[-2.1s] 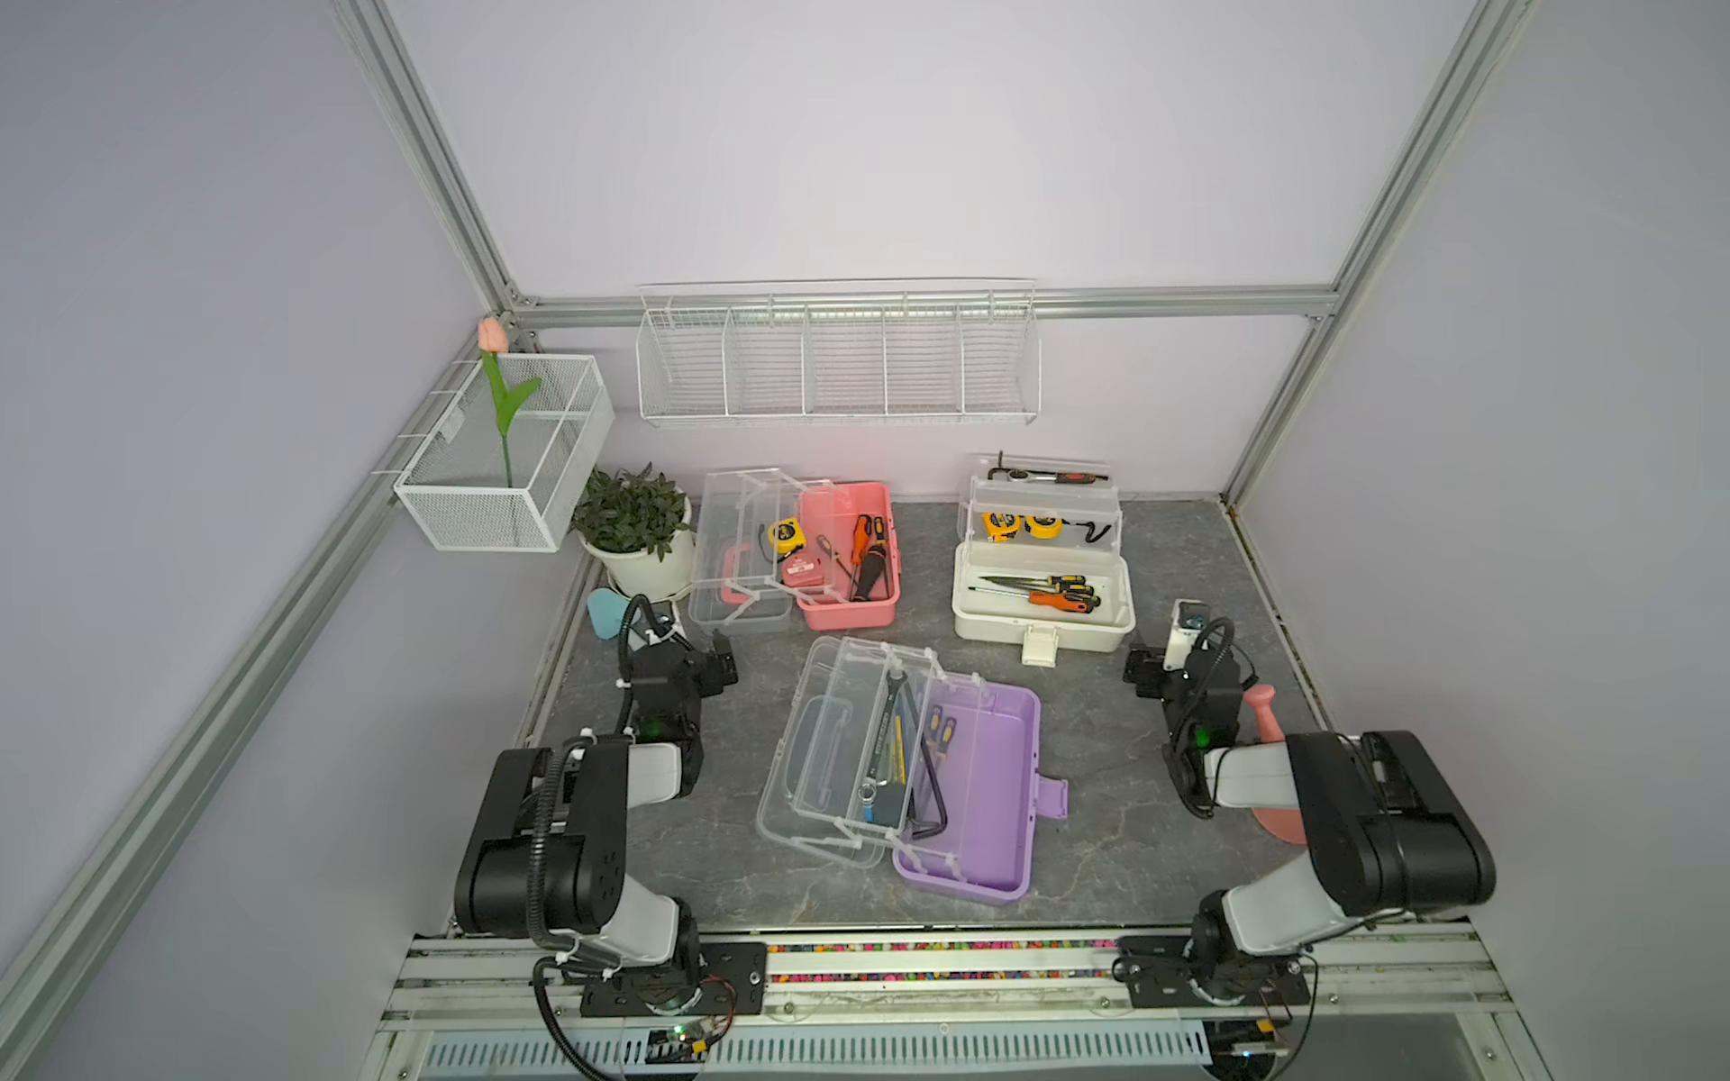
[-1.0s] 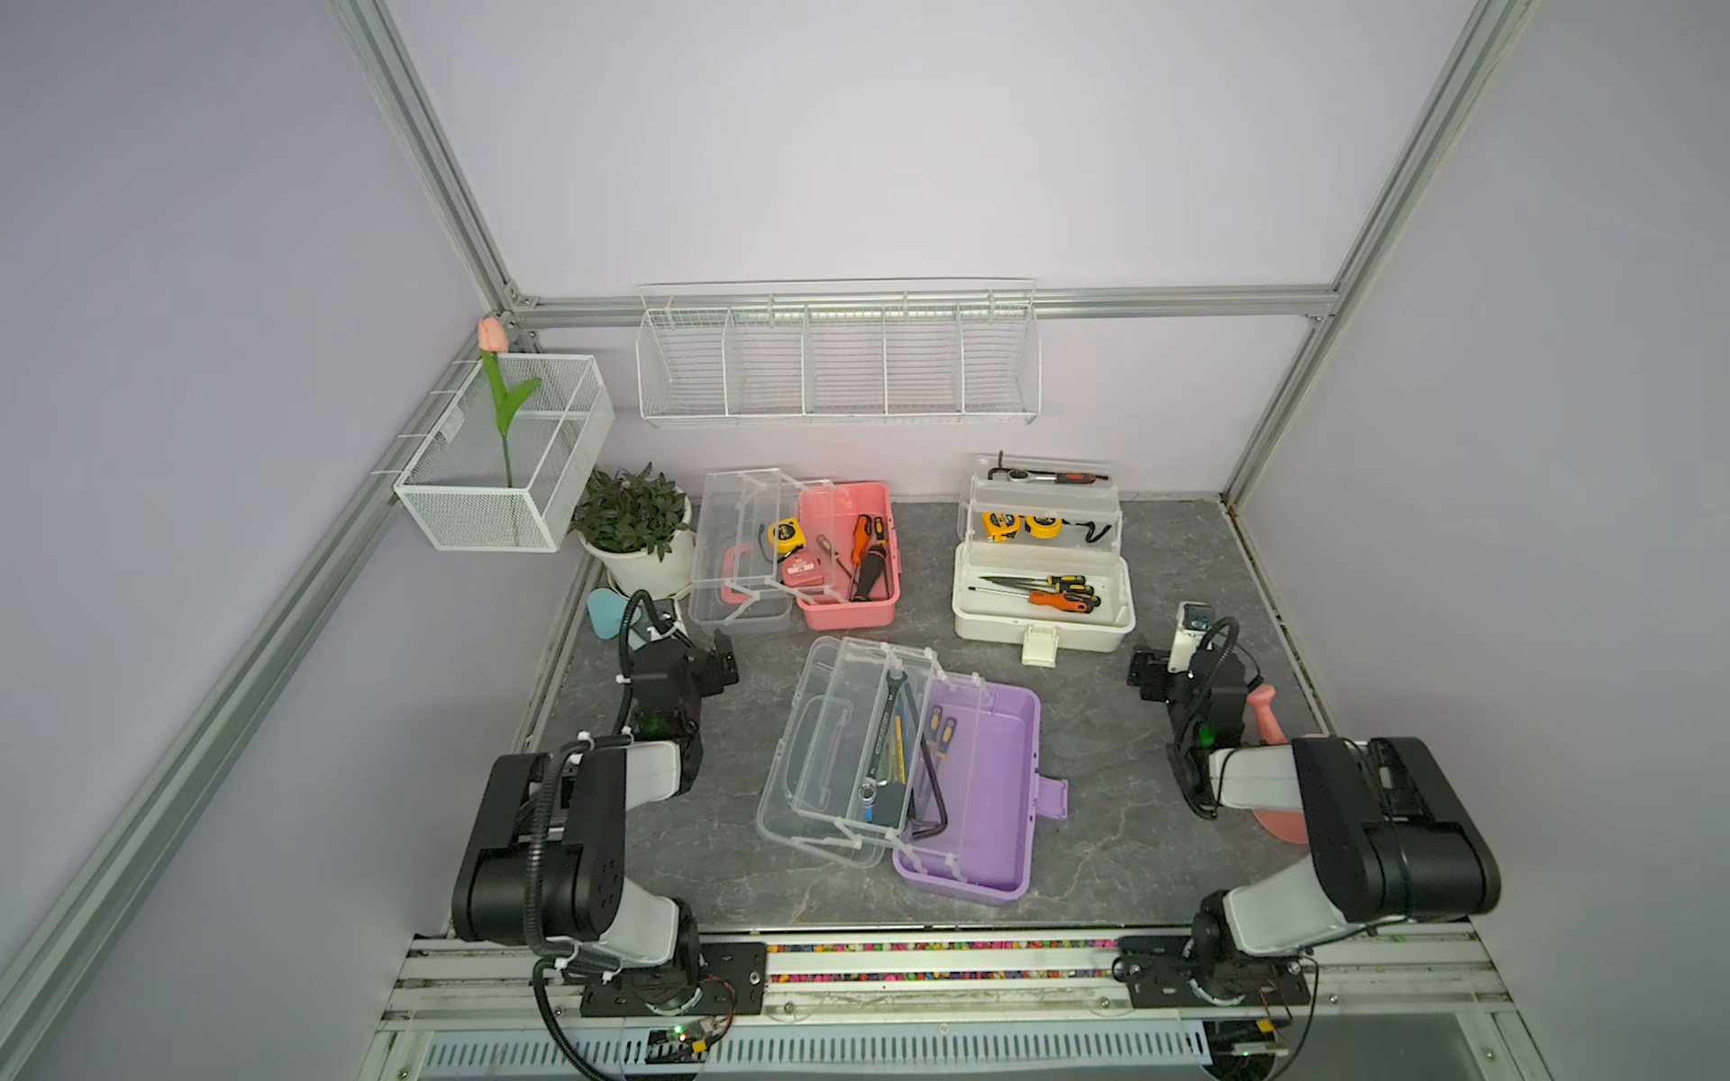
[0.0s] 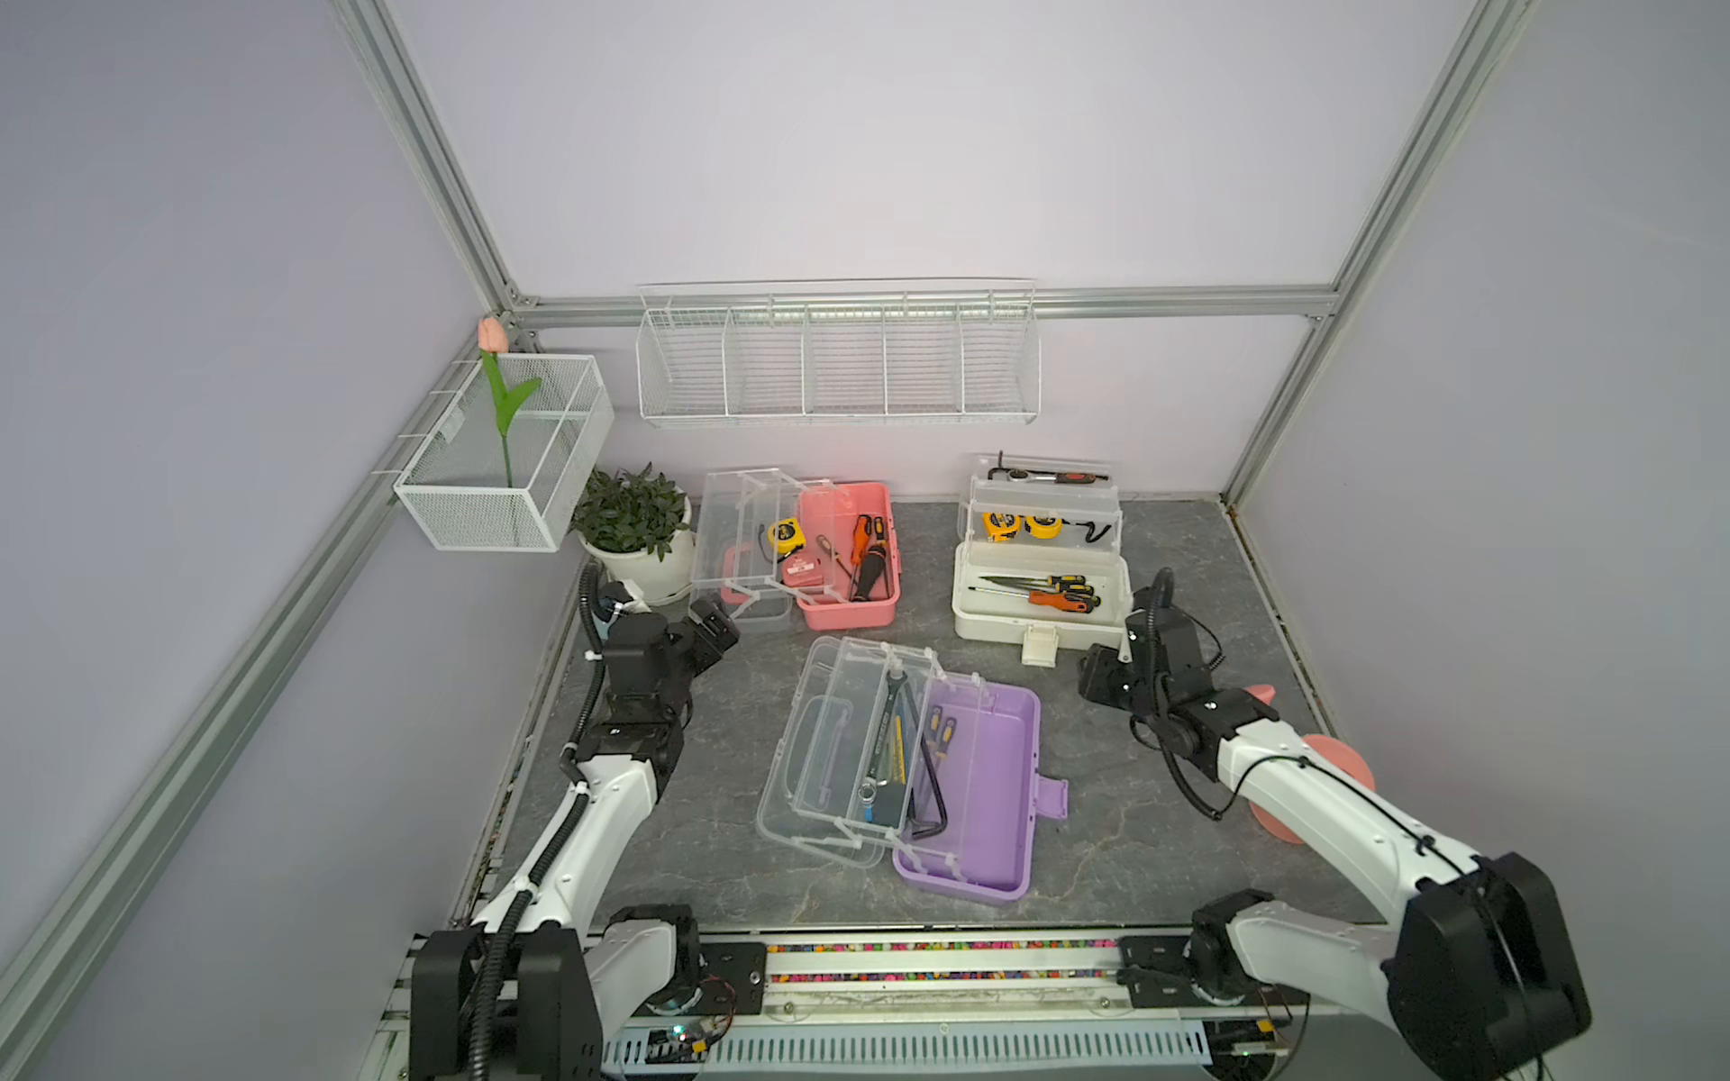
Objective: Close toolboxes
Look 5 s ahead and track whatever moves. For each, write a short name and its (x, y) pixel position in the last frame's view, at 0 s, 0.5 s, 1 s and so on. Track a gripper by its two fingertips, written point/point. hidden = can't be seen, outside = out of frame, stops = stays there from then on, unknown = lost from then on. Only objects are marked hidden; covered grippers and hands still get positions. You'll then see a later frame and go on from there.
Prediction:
purple toolbox with clear lid: (908, 768) (908, 768) (908, 765) (903, 728) (907, 713) (904, 711) (909, 714) (914, 716) stops
robot's left gripper: (663, 637)/(715, 599) (671, 650)/(722, 611) (674, 671)/(725, 633) (676, 676)/(725, 636) (710, 692)/(747, 656) (747, 712)/(775, 676) (765, 704)/(790, 671) (780, 714)/(801, 679) (786, 704)/(804, 670) (763, 707)/(792, 675) (742, 734)/(776, 700)
robot's right gripper: (1081, 660)/(1110, 667) (1024, 713)/(1048, 721) (1030, 707)/(1040, 712) (1026, 678)/(1032, 681) (1020, 655)/(1035, 661) (1016, 654)/(1029, 658) (1023, 671)/(1032, 674) (1023, 668)/(1031, 671) (1026, 668)/(1034, 670) (1030, 650)/(1038, 651) (1027, 636)/(1032, 636)

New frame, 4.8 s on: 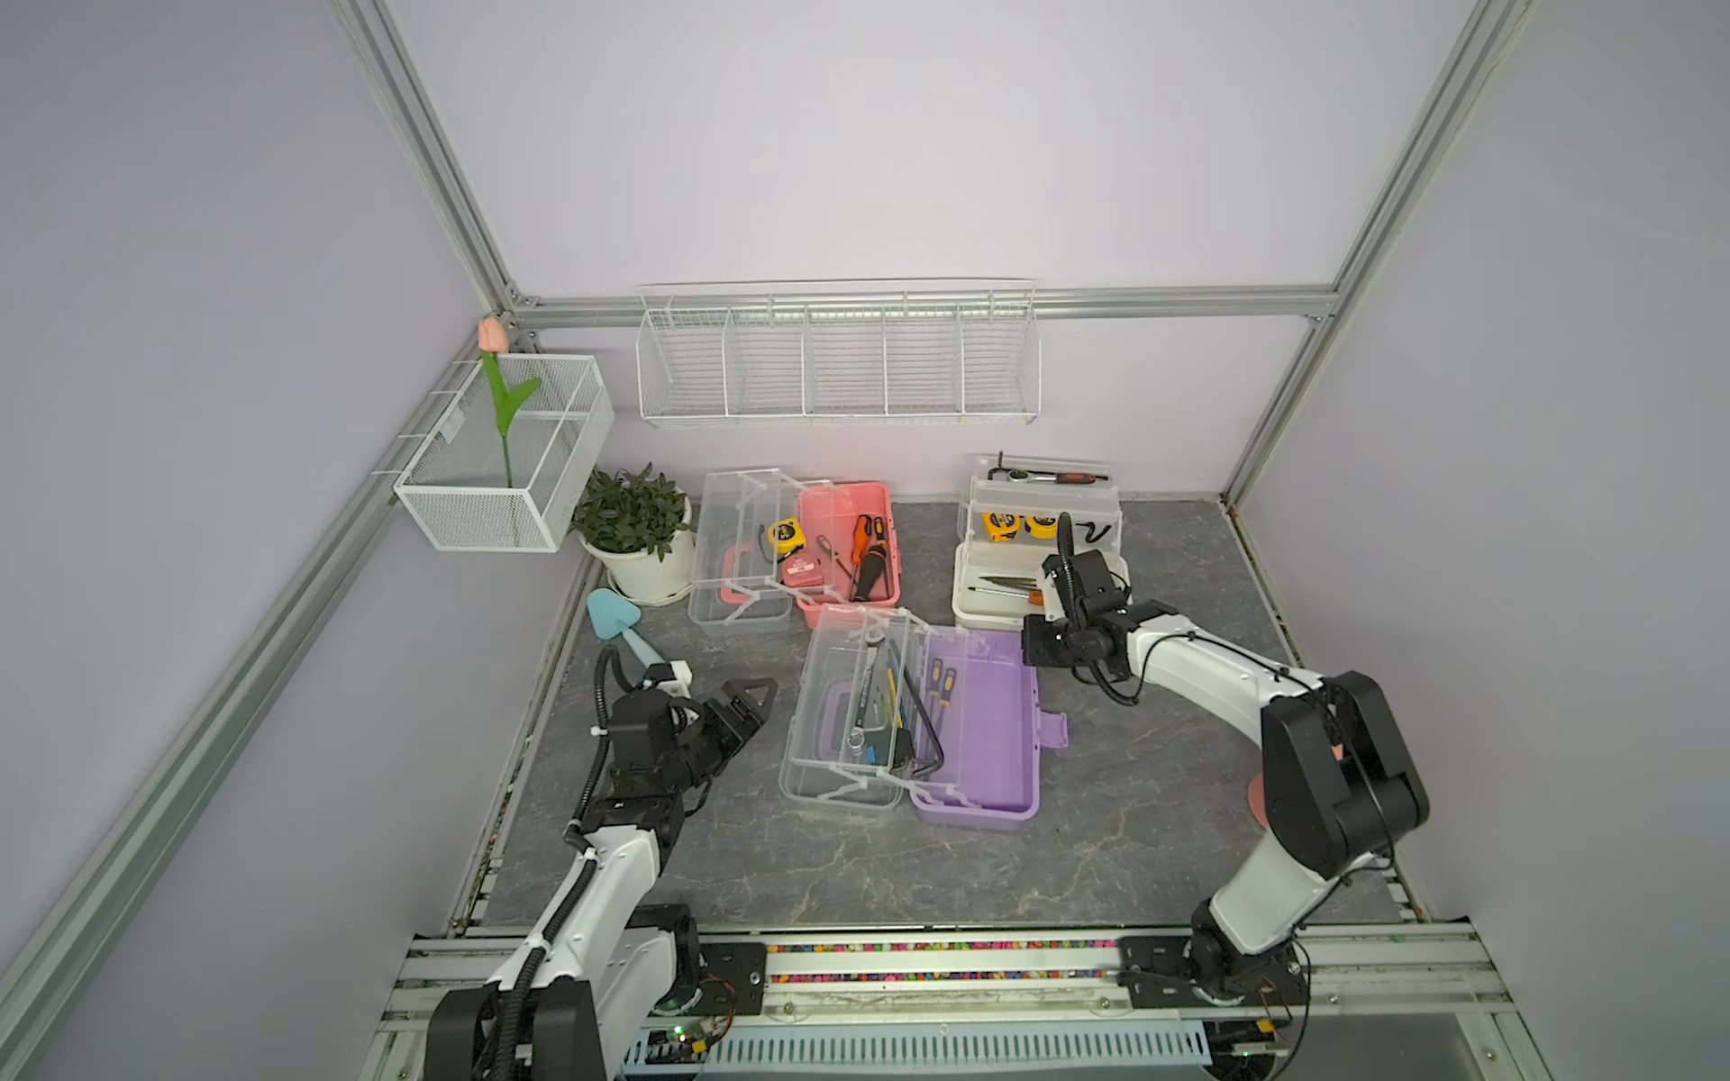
purple toolbox with clear lid: (919, 716) (933, 716) (933, 716) (933, 716) (931, 711) (925, 699) (928, 690) (937, 688) stops
robot's left gripper: (743, 722)/(773, 684) (763, 756)/(798, 731) (785, 787)/(813, 774) (798, 770)/(808, 766) (797, 753)/(801, 752) (783, 710)/(788, 710) (807, 676)/(812, 677) (831, 663)/(836, 665) (847, 660)/(852, 662) (849, 662)/(854, 664) (820, 631)/(887, 646)
robot's right gripper: (1029, 646)/(1033, 646) (1028, 638)/(1047, 637) (1033, 624)/(1070, 626) (1037, 641)/(1088, 645) (1053, 657)/(1109, 665) (1030, 680)/(1084, 690) (984, 604)/(1018, 613) (913, 575)/(935, 587) (878, 565)/(895, 578) (876, 563)/(884, 570) (879, 568)/(882, 572)

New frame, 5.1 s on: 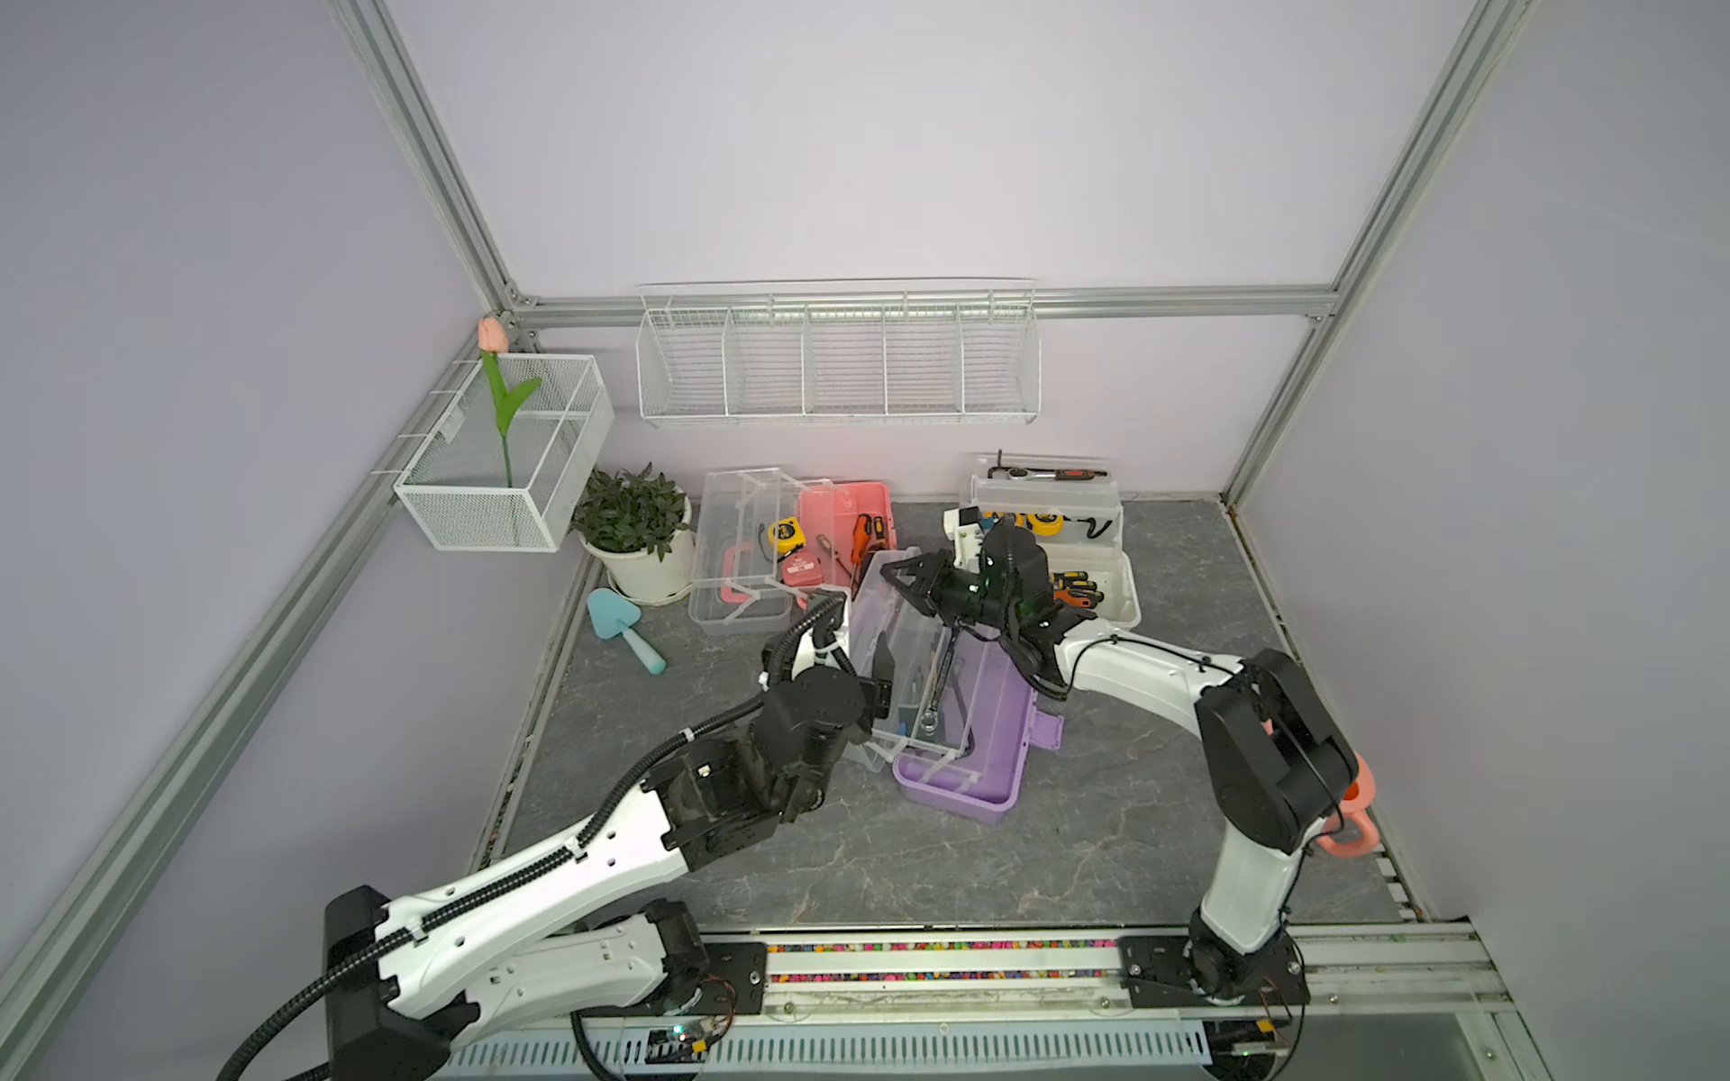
purple toolbox with clear lid: (949, 684) (951, 686) (955, 697) (959, 705) (958, 705) (957, 705) (945, 717) stops
robot's left gripper: (809, 624)/(881, 636) (789, 621)/(860, 622) (837, 637)/(901, 644) (859, 642)/(921, 650) (853, 639)/(914, 644) (841, 636)/(904, 640) (840, 634)/(903, 637) (851, 654)/(919, 656) (855, 685)/(916, 684) (869, 680)/(927, 679) (873, 676)/(930, 675)
robot's right gripper: (882, 568)/(885, 572) (937, 580)/(941, 585) (1002, 632)/(1008, 639) (1027, 663)/(1041, 675) (1012, 652)/(1046, 671) (998, 651)/(1018, 662) (970, 659)/(986, 667) (1023, 642)/(1042, 652) (1048, 696)/(1062, 705) (1016, 716)/(1026, 724) (1008, 710)/(1018, 717)

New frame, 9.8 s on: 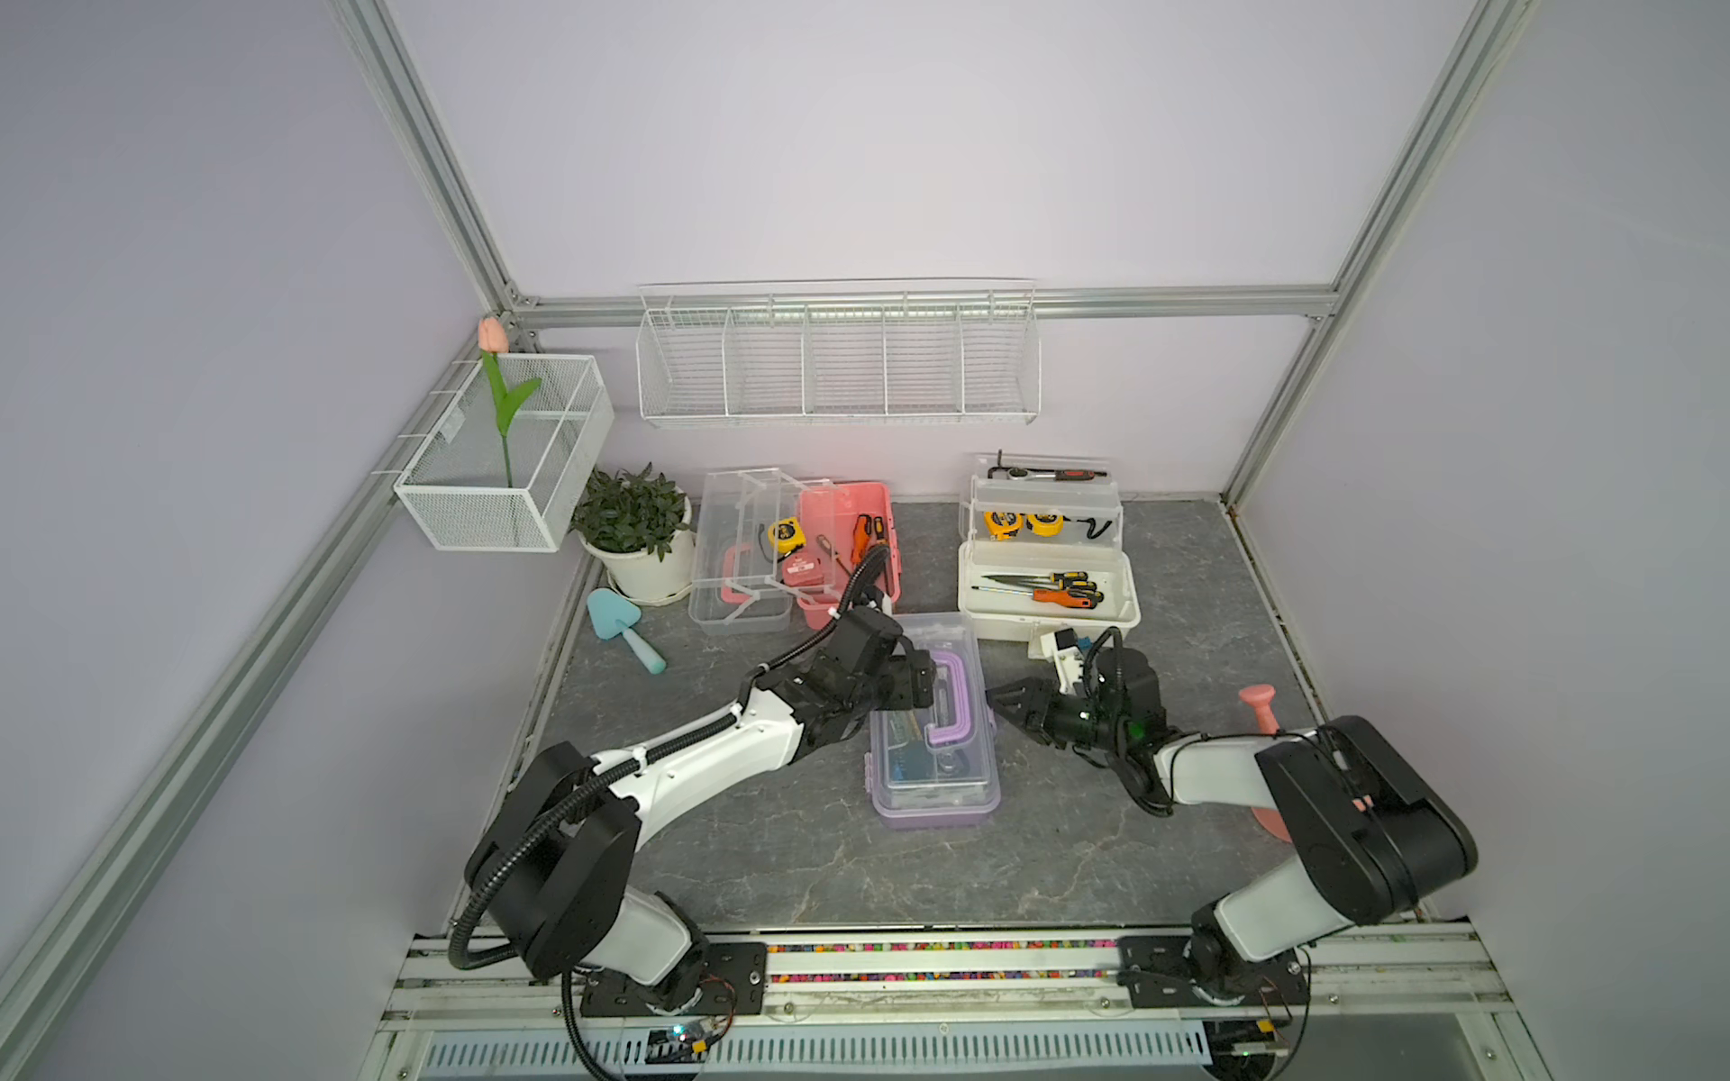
purple toolbox with clear lid: (933, 722) (916, 716) (908, 711) (902, 711) (900, 711) (900, 711) (890, 714) (835, 724) (795, 738) (754, 752) (749, 754)
robot's left gripper: (876, 672)/(933, 670) (872, 665)/(926, 661) (871, 659)/(923, 653) (866, 655)/(917, 649) (855, 663)/(913, 657) (786, 633)/(852, 615) (748, 638)/(814, 613) (742, 642)/(809, 616) (723, 632)/(790, 603) (706, 637)/(772, 605) (752, 638)/(812, 611)
robot's right gripper: (983, 697)/(992, 706) (973, 695)/(981, 707) (965, 693)/(972, 706) (958, 691)/(965, 704) (968, 698)/(983, 712) (954, 675)/(981, 683) (929, 684)/(949, 688) (863, 697)/(889, 701) (834, 708)/(855, 712) (777, 706)/(795, 709) (869, 664)/(894, 668)

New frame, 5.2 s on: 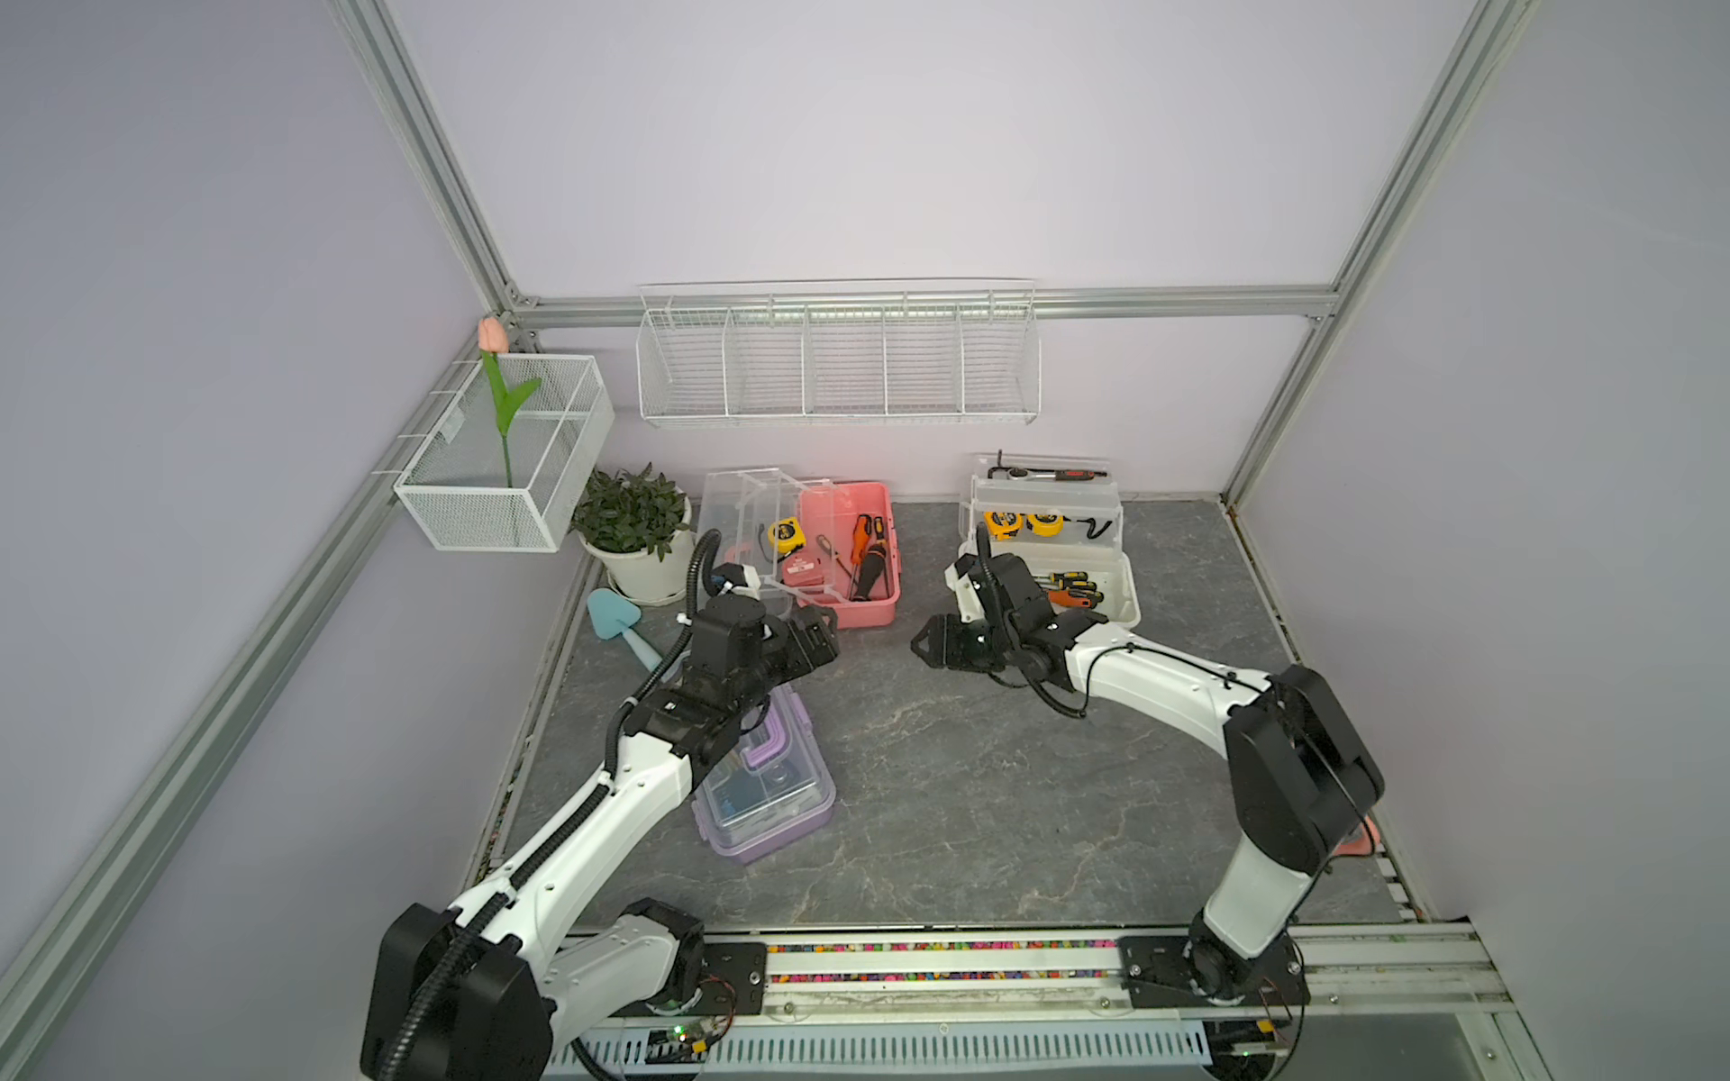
white toolbox with clear lid: (1046, 554) (1046, 554) (1048, 554) (1047, 568) (1043, 620) (1039, 672) stops
robot's left gripper: (774, 639)/(832, 614) (809, 634)/(869, 617) (799, 628)/(861, 612) (801, 627)/(862, 611) (812, 628)/(870, 609) (817, 632)/(875, 612) (834, 613)/(888, 596) (856, 595)/(908, 580) (844, 610)/(897, 596) (838, 615)/(892, 601) (829, 627)/(884, 611)
robot's right gripper: (912, 646)/(939, 649) (944, 579)/(974, 578) (952, 590)/(970, 588) (980, 618)/(988, 616) (990, 705)/(998, 702) (988, 777)/(1009, 767) (1043, 657)/(1069, 656) (1101, 594)/(1125, 601) (1066, 560)/(1088, 563) (1062, 585)/(1075, 584) (1056, 586)/(1058, 585)

